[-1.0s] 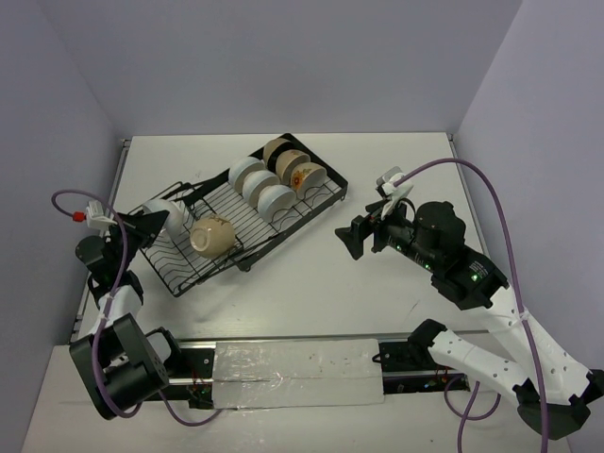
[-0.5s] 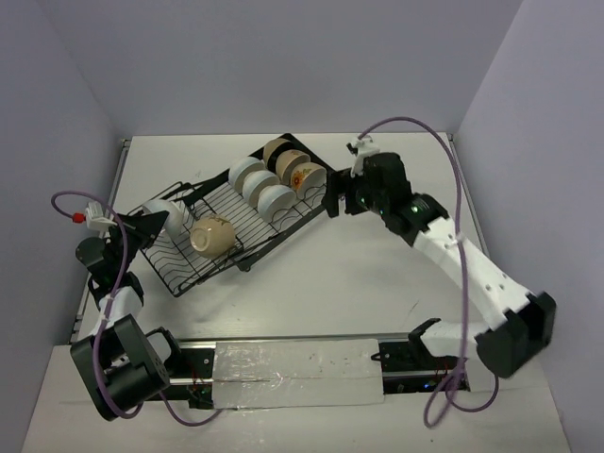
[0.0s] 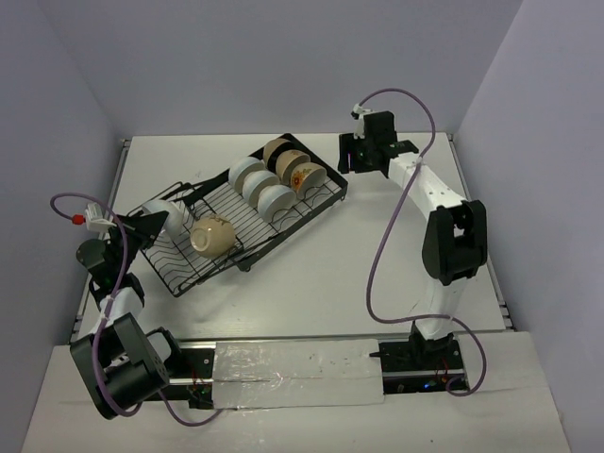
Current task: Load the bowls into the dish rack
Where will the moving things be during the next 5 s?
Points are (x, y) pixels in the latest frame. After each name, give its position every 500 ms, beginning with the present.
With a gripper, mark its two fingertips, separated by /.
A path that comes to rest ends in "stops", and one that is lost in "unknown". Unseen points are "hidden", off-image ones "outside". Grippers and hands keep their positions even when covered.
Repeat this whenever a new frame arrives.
black wire dish rack: (240, 213) (240, 213) (241, 213) (245, 210) (255, 204) (256, 204) (256, 204) (257, 202) (267, 196) stops
glossy white bowl: (164, 217) (164, 217) (165, 216) (169, 212) (179, 206) (178, 210) (175, 212) (169, 209) (180, 199) stops
large beige bowl: (212, 237) (212, 237) (213, 236) (218, 232) (228, 225) (228, 225) (228, 225) (229, 223) (238, 214) stops
robot's left gripper: (165, 213)/(166, 212) (165, 212)/(165, 212) (165, 210)/(165, 209) (171, 204)/(171, 203) (178, 199)/(178, 199) (176, 206)/(176, 205) (171, 212)/(172, 211) (158, 219)/(160, 215) (152, 240)/(156, 228) (136, 241)/(144, 220) (109, 197)/(129, 174)
robot's right gripper: (339, 168)/(357, 166) (337, 180)/(345, 178) (341, 178)/(341, 178) (346, 176)/(346, 176) (359, 176)/(359, 176) (359, 176)/(360, 176) (359, 177)/(361, 177) (361, 178)/(362, 178) (371, 176)/(373, 176) (374, 168)/(395, 171) (407, 117)/(441, 123)

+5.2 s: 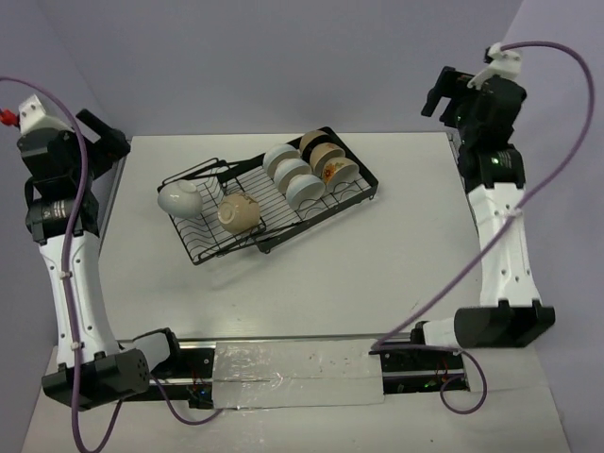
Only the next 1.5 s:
robot's left gripper: (90, 156)/(121, 133) (56, 104)/(106, 90) (21, 131)/(78, 117) outside/(53, 141)
robot's right gripper: (431, 92)/(470, 101) (529, 103)/(589, 122) (547, 149)/outside (546, 148)/outside

